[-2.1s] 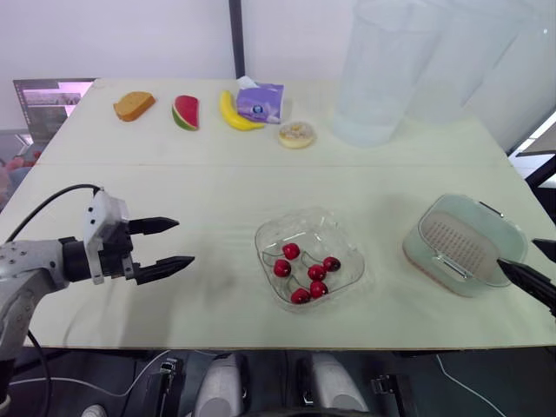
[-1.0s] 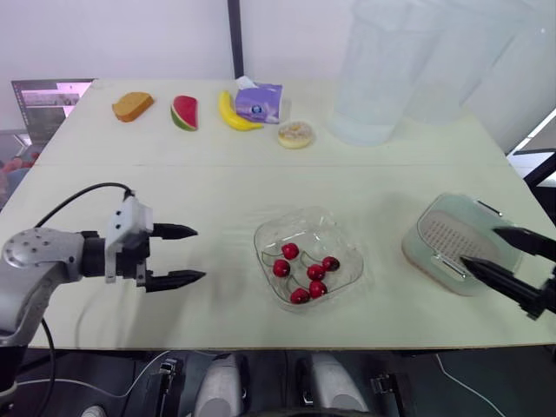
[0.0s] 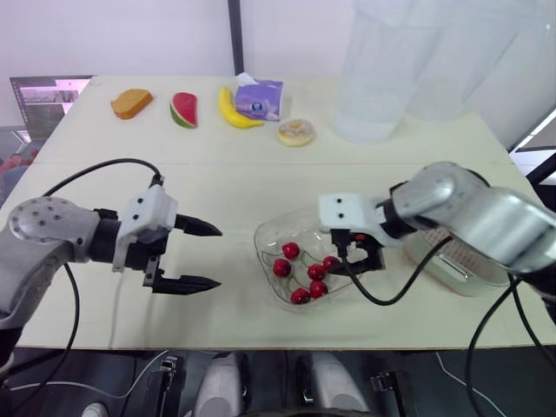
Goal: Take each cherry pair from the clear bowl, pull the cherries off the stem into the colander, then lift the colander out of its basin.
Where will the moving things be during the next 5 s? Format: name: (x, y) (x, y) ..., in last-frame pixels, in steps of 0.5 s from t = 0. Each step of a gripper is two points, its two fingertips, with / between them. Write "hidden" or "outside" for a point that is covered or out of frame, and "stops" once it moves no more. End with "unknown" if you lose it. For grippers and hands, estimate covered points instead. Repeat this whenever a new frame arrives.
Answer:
clear plastic bowl: (308, 259) (316, 255) (325, 247) (313, 249) stops
red cherry: (331, 264) (334, 263) hidden hidden hidden (328, 219) (323, 215) (323, 215) (318, 217) (311, 221) (309, 221)
red cherry: (316, 273) (319, 270) (321, 263) (313, 256) (318, 232) (314, 226) (309, 222) (308, 220) (300, 221) (290, 222) (287, 220)
red cherry: (291, 251) (295, 245) (313, 233) hidden (298, 236) stops
red cherry: (281, 268) (286, 261) (302, 247) (293, 247) (291, 251) stops
red cherry pair with stem: (308, 291) (308, 286) (324, 277) (320, 277) stops
green forked cherry stem: (308, 258) (313, 255) hidden hidden (319, 205) (314, 202) (311, 198) (310, 197) (305, 200) (298, 203) (297, 203)
green forked cherry stem: (269, 257) (275, 248) (293, 233) (282, 234) (279, 242) stops
left gripper: (222, 234)/(222, 284) (228, 231)/(228, 280) (231, 230)/(232, 279) (235, 221)/(240, 267) (249, 193)/(264, 224) (292, 199)/(312, 218) (323, 191)/(331, 196) (319, 189)/(324, 192) (313, 194)/(317, 197) (309, 200)/(312, 203) (309, 201)/(311, 204)
right gripper: (328, 246)/(326, 272) (330, 253)/(334, 277) (331, 258)/(337, 271) (324, 246)/(330, 255) (328, 223)/(330, 234) (324, 213)/(327, 224) (318, 208)/(324, 219) (318, 205)/(324, 218) (319, 203)/(322, 222) (321, 200)/(319, 227) (318, 198)/(312, 230)

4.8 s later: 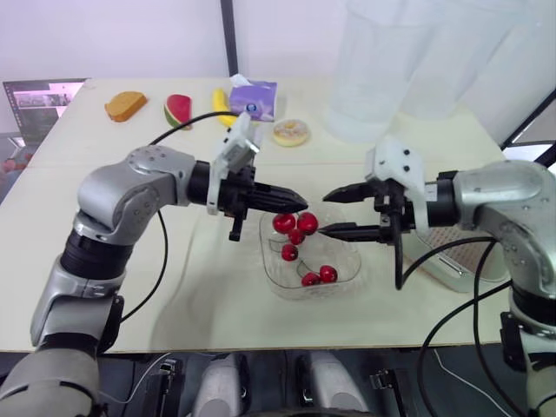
red cherry: (307, 223) (313, 217) (308, 217) (311, 217) (310, 217) (314, 214) (319, 211) (317, 212) (334, 248) (414, 229) (456, 235)
red cherry: (284, 222) (290, 217) (288, 218) (290, 217) stops
green forked cherry stem: (295, 205) (301, 200) (300, 198) (301, 198) (302, 199) (303, 197) (305, 195) (304, 195) (308, 201) stops
left gripper: (306, 203)/(308, 207) (313, 197)/(314, 201) (315, 194)/(317, 199) (315, 194)/(318, 199) (318, 195)/(321, 199) (318, 193)/(321, 196) stops
right gripper: (322, 199)/(317, 230) (313, 195)/(304, 228) (307, 203)/(304, 214) (307, 206)/(305, 213) (308, 207)/(306, 219) (313, 201)/(305, 226) (318, 193)/(305, 234) (309, 203)/(305, 220) (328, 240)/(322, 254) (406, 223)/(399, 233) (448, 227)/(446, 237)

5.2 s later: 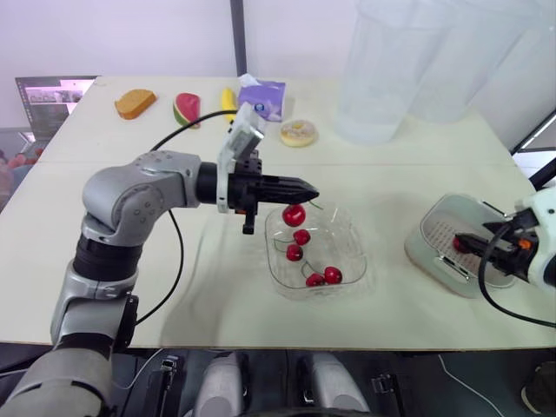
red cherry: (294, 215) (298, 217) (300, 215) (301, 213) (309, 228) (330, 232) (418, 221) (485, 243) (472, 245) hidden hidden
green forked cherry stem: (308, 199) (314, 202) (315, 201) (314, 201) (314, 202) (311, 202) (303, 204) (304, 207) (300, 209) (239, 214) (162, 219)
left gripper: (317, 192)/(320, 195) (323, 193)/(325, 196) (325, 192)/(328, 195) (324, 192)/(327, 195) (323, 192)/(326, 196) (319, 193)/(322, 196) (311, 195)/(313, 198) (312, 198)/(314, 202) (309, 200)/(311, 204) (245, 204)/(248, 207) (167, 208)/(169, 211)
right gripper: (455, 235)/(457, 245) (371, 181)/(348, 211) (300, 193)/(279, 227) (294, 204)/(282, 214) (301, 220)/(293, 229) (321, 222)/(314, 231) (408, 209)/(404, 218) (475, 218)/(468, 232) (468, 180)/(436, 206) (427, 190)/(398, 226) (378, 213)/(357, 258)

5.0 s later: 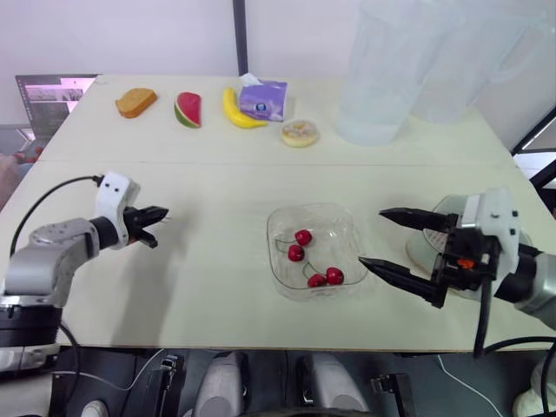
red cherry: (303, 237) (301, 237) (301, 237) (301, 237) (300, 236) (296, 233) (290, 228) (289, 223) (304, 195) (304, 194) (304, 202)
red cherry: (296, 253) (295, 253) (295, 253) (294, 252) (293, 252) (296, 248) (301, 242) (308, 222) (327, 210) stops
green forked cherry stem: (283, 244) (281, 244) (281, 244) (281, 244) (280, 244) (281, 245) (284, 248) (289, 234) (305, 213) (309, 207) (309, 203)
left gripper: (167, 208)/(169, 211) (164, 189)/(189, 205) (202, 205)/(205, 248) (221, 209)/(223, 254) (239, 214)/(240, 261) (248, 216)/(249, 264) (250, 216)/(252, 264) (250, 216)/(252, 264) (271, 181)/(276, 231) (295, 182)/(301, 234) (312, 192)/(315, 225)
right gripper: (378, 213)/(357, 258) (381, 209)/(359, 253) (429, 233)/(403, 268) (377, 230)/(357, 260) (325, 227)/(310, 252) (302, 229)/(293, 247) (298, 235)/(294, 246) (302, 218)/(299, 227) (321, 202)/(315, 209) (322, 199)/(317, 204) (321, 198)/(317, 202)

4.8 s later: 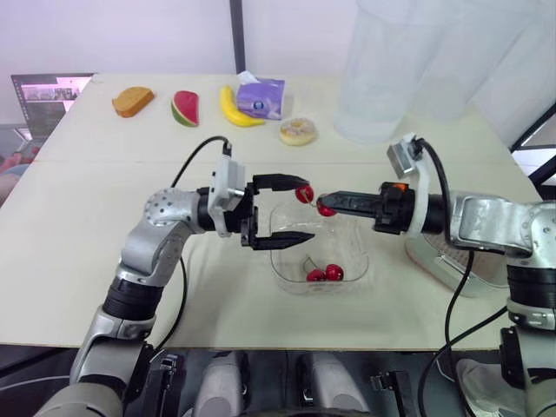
red cherry: (304, 194) (305, 214) (301, 216) (298, 211) (296, 208) (297, 210) (297, 212) (298, 213) (301, 211) (298, 215) (295, 218)
red cherry: (327, 206) (324, 208) (326, 214) (320, 205) (317, 201) (317, 203) (318, 206) (319, 208) stops
green forked cherry stem: (312, 204) (305, 202) (309, 201) (305, 191) (304, 185) (304, 185) (305, 185) (306, 185) (308, 184) (310, 187) (313, 190)
left gripper: (310, 183)/(315, 235) (314, 205)/(314, 209) (312, 200)/(313, 203) (310, 193)/(312, 196) (310, 189)/(311, 192) (310, 189)/(312, 193) (311, 190)/(312, 193) (311, 189)/(313, 196) (309, 187)/(314, 202) (316, 181)/(320, 189) (320, 178)/(324, 180)
right gripper: (322, 197)/(318, 202) (319, 199)/(314, 203) (320, 204)/(315, 208) (334, 198)/(329, 201) (339, 194)/(334, 198) (331, 193)/(323, 201) (322, 193)/(312, 204) (317, 193)/(306, 206) (318, 193)/(307, 207) (318, 195)/(306, 209) (319, 197)/(306, 210)

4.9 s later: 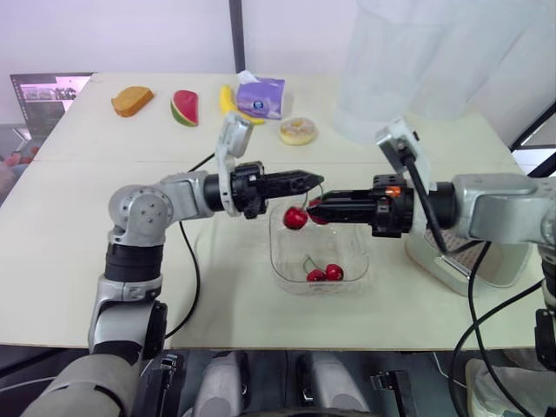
red cherry: (295, 218) (295, 220) (288, 219) (288, 216) (291, 215) (292, 215) (293, 214) (294, 212) (295, 210) (297, 208) (300, 203)
red cherry: (320, 212) (321, 213) (313, 219) (313, 217) (321, 222) (343, 218) hidden hidden hidden hidden hidden
left gripper: (321, 177)/(325, 180) (318, 179)/(322, 182) (317, 187)/(320, 190) (319, 187)/(322, 190) (322, 187)/(324, 191) (323, 185)/(325, 189) (323, 182)/(326, 186) (325, 180)/(327, 183) (326, 177)/(329, 180) (328, 174)/(330, 177) (330, 172)/(332, 176)
right gripper: (319, 197)/(306, 210) (320, 197)/(307, 211) (319, 202)/(309, 231) (315, 203)/(304, 228) (319, 212)/(310, 229) (341, 209)/(332, 222) (353, 202)/(339, 219) (351, 199)/(334, 223) (350, 196)/(330, 228) (322, 188)/(298, 220) (302, 188)/(282, 207)

